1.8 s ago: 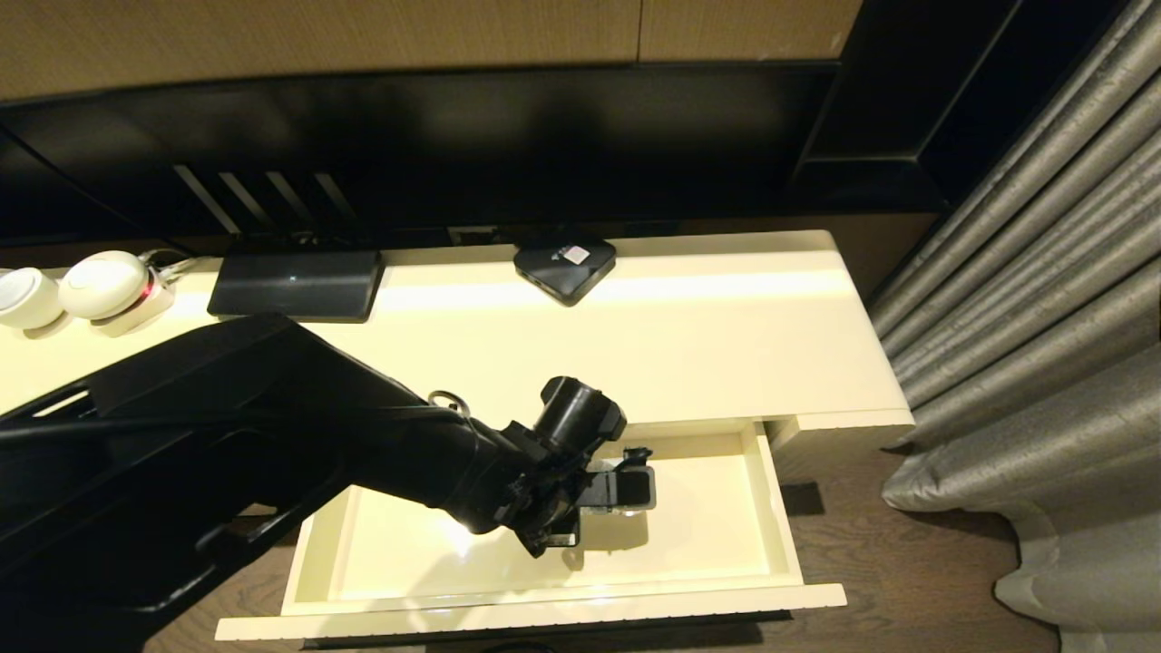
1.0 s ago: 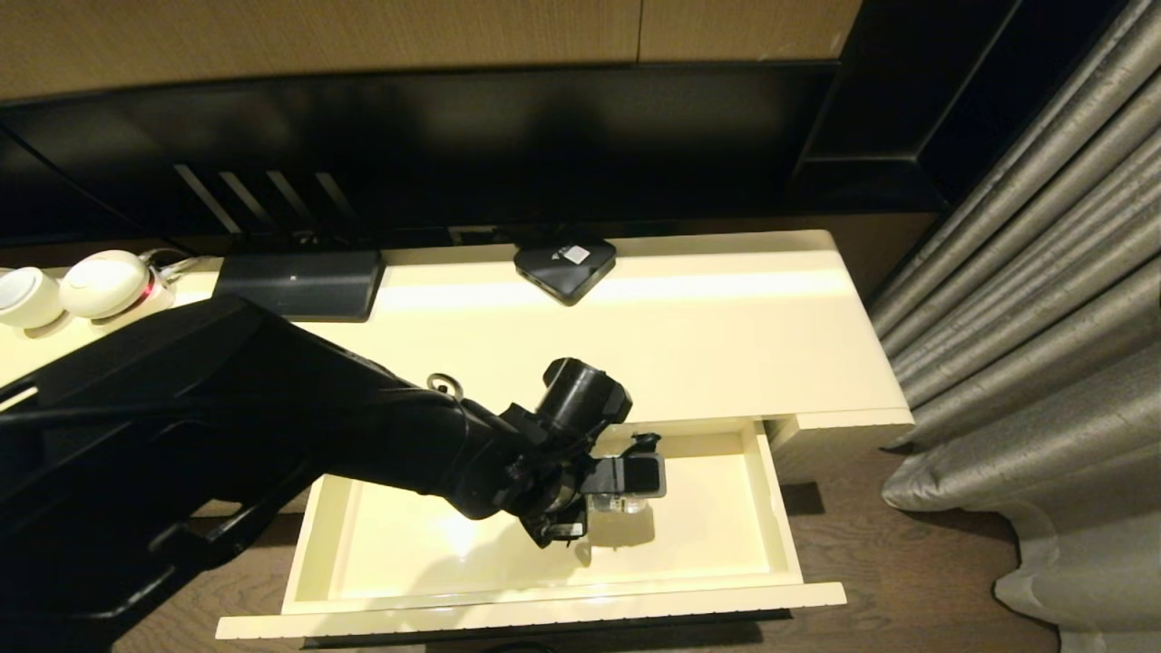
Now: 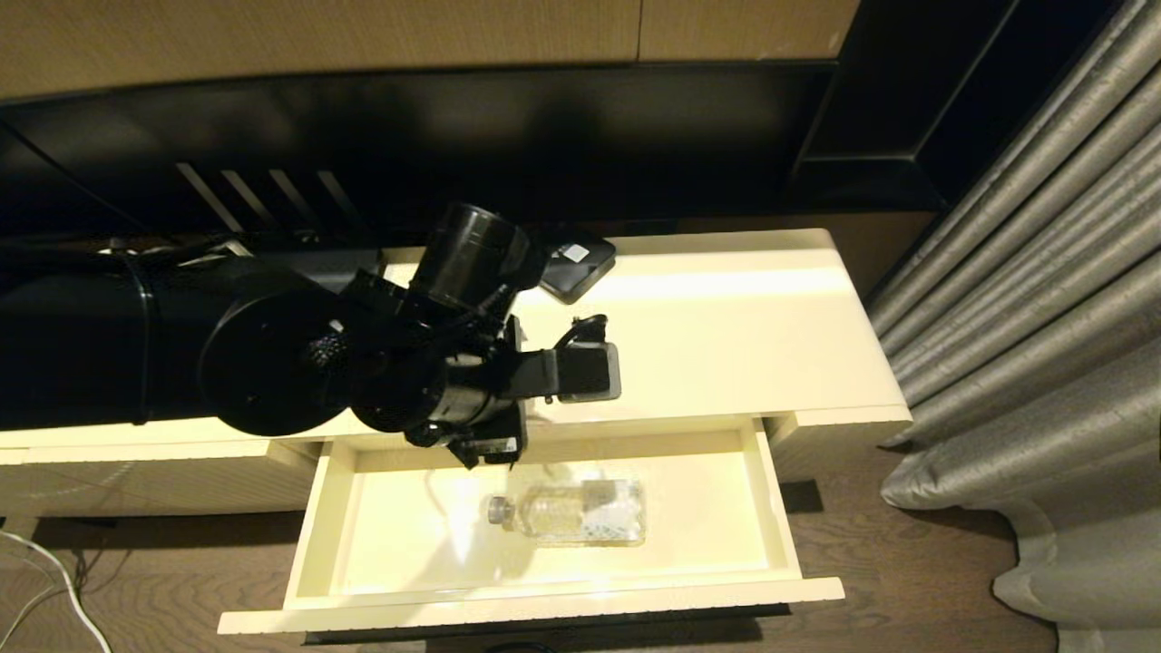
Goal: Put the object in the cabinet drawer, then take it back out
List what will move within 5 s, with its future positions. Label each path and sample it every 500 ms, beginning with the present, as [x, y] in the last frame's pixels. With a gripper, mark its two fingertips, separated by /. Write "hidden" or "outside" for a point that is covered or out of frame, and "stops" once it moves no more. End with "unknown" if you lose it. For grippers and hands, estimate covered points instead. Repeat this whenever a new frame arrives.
clear plastic water bottle: [568, 511] [568, 524] [568, 537] [568, 548] stops
robot's left gripper: [504, 307]/[512, 404] [423, 288]/[433, 404] [270, 400]/[269, 490] [210, 587]/[210, 590] outside outside outside outside outside outside [486, 629]/[486, 631]

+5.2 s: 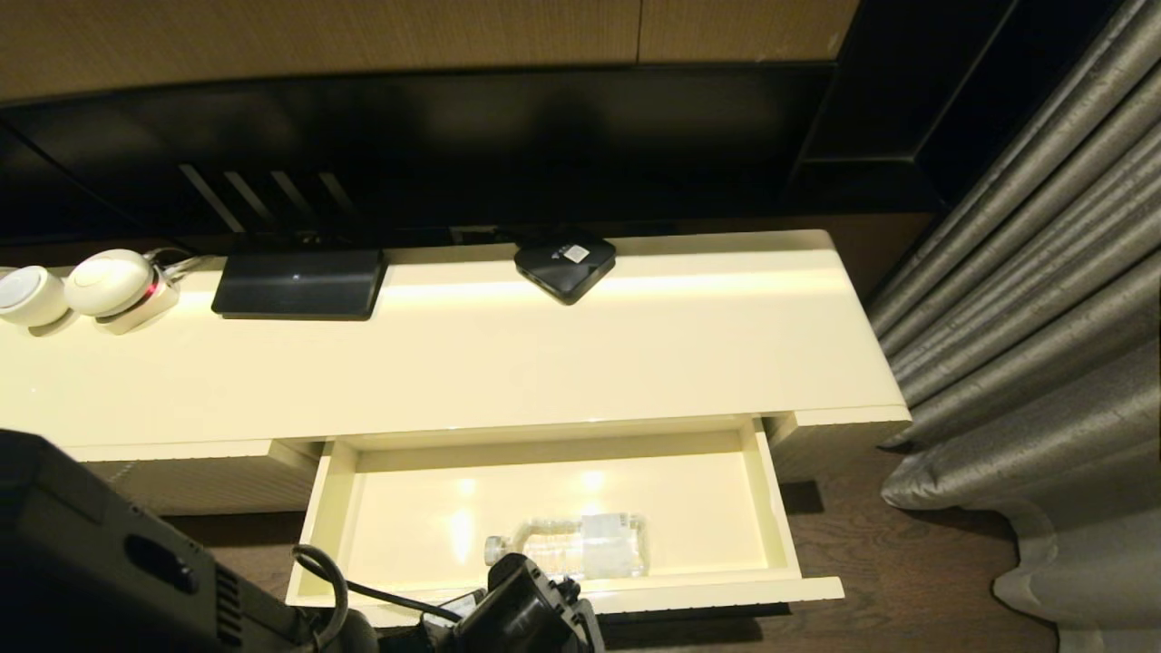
clear plastic water bottle: [568, 548] [568, 532] [568, 497] [568, 461] [568, 427] hidden hidden hidden hidden hidden hidden
cream cabinet drawer: [541, 528] [541, 516] [541, 490] [542, 453] [542, 424] [542, 407] stops
robot's left gripper: [491, 616]/[491, 618] [504, 584]/[505, 586] [505, 553]/[506, 554] [509, 501]/[510, 502] [514, 461]/[515, 462] [520, 443]/[522, 444] [525, 434]/[526, 435] [529, 428]/[530, 429] [467, 423]/[469, 425] [254, 510]/[255, 513] [193, 497]/[194, 500]

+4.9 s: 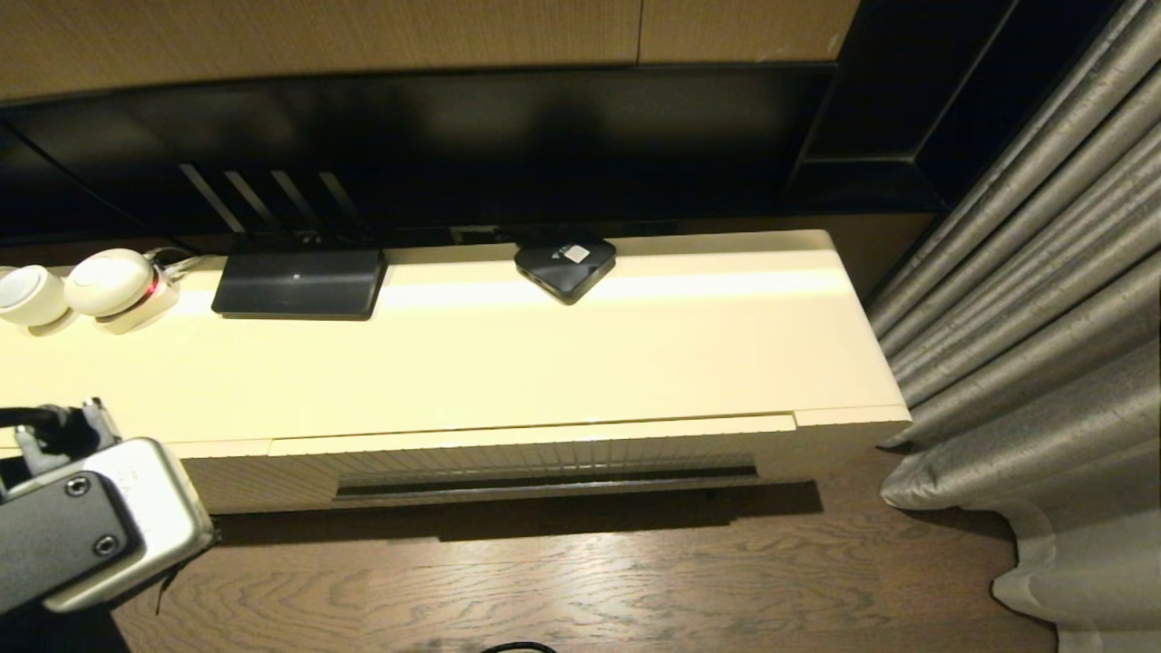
cream cabinet drawer: [542, 401] [542, 401] [542, 401] [542, 401] [542, 401] [542, 401] [546, 401] [575, 401] stops
robot's left gripper: [204, 501]/[205, 503] [217, 519]/[219, 522] [212, 432]/[214, 434] [81, 355]/[85, 355] [35, 397]/[38, 397] [163, 532]/[165, 534] outside outside outside outside outside

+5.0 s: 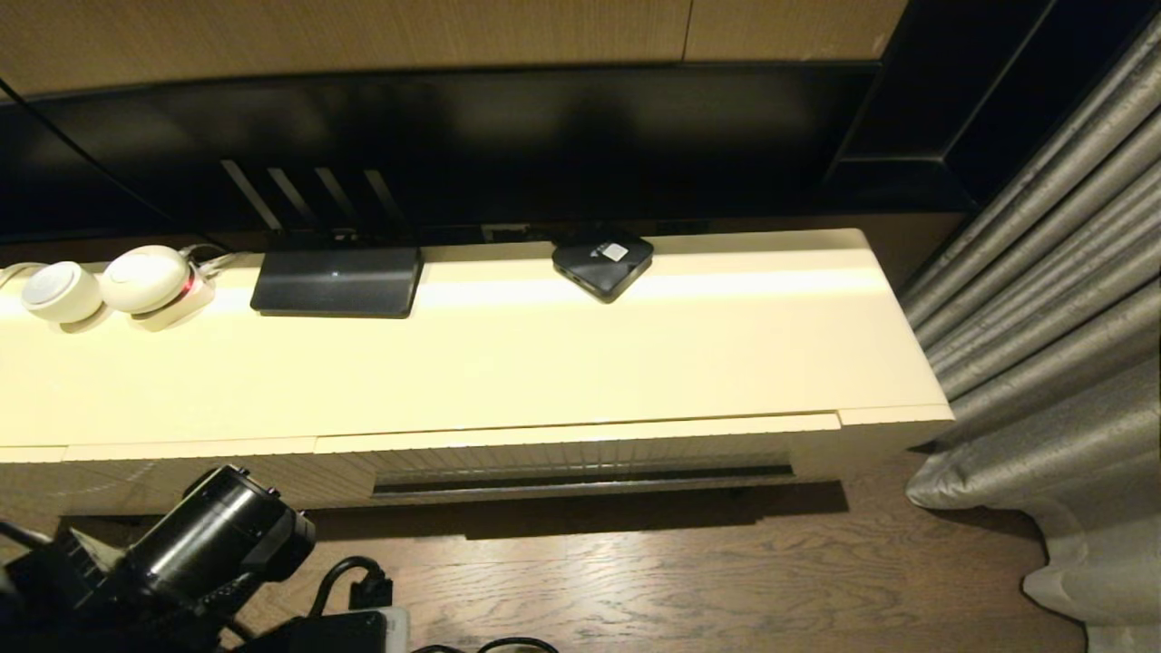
robot's left gripper: outside outside outside outside outside outside [415, 641]/outside [435, 608]/outside [453, 590]/outside [453, 567]/outside [443, 555]/outside

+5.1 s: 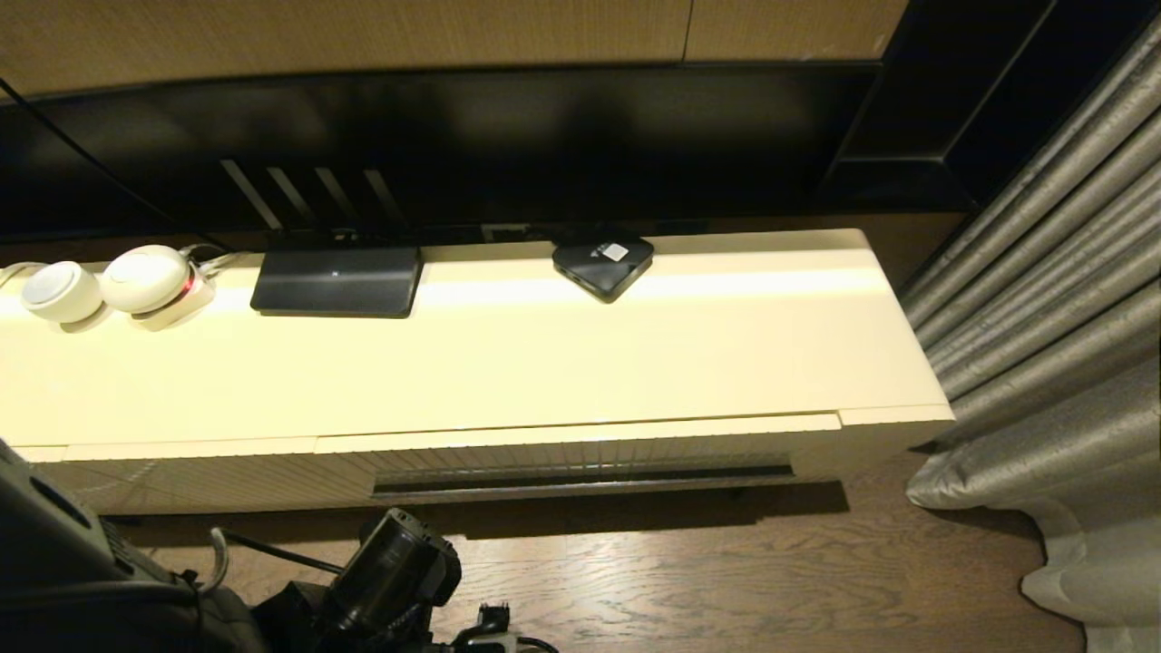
robot's left gripper: [439, 553]/outside [427, 549]/outside [423, 561]/outside [423, 566]/outside [418, 578]/outside [433, 555]/outside [434, 546]/[414, 651] [439, 532]/[421, 635] [445, 525]/[431, 624] [452, 515]/[441, 610] [456, 504]/[449, 596]

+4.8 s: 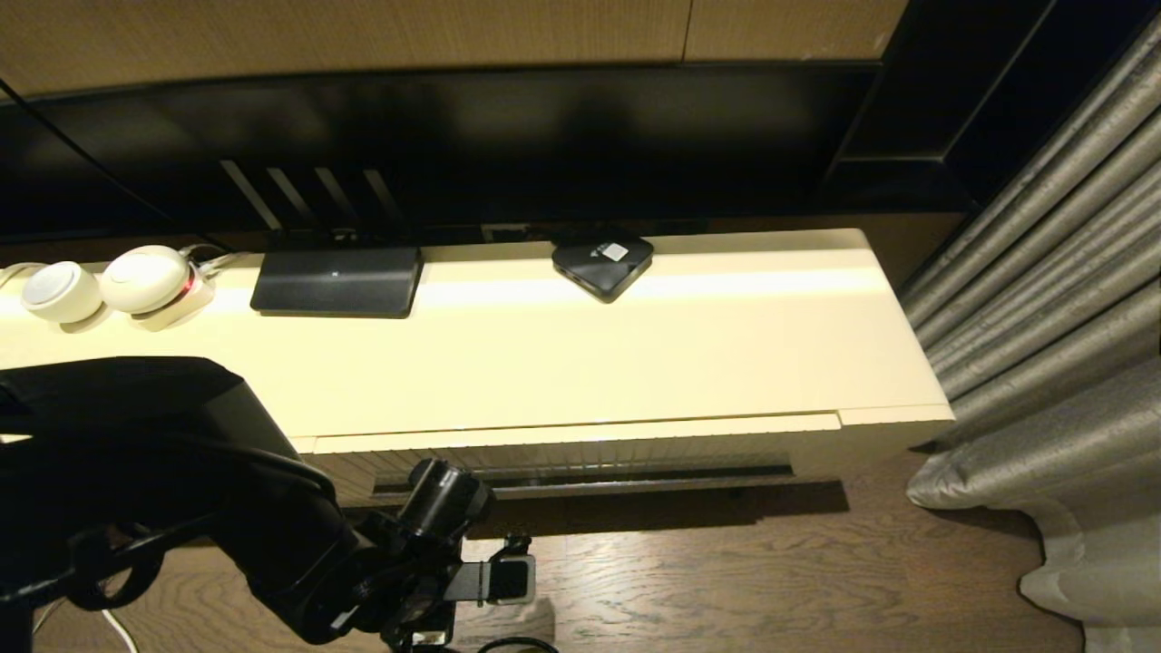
cream cabinet drawer: [580, 401] [580, 401] [580, 401] [580, 401] [580, 401] [580, 401] [580, 401] [581, 405] [582, 423] [583, 429] [584, 436]
robot's left gripper: [455, 506]/[446, 600] [455, 498]/[451, 587] [457, 486]/[454, 574] [463, 476]/[462, 562] [465, 471]/[466, 554] [468, 464]/[471, 545] [471, 464]/[473, 543] [471, 479]/[470, 560] [469, 494]/[467, 578] [459, 509]/[454, 598] [455, 503]/[453, 593]

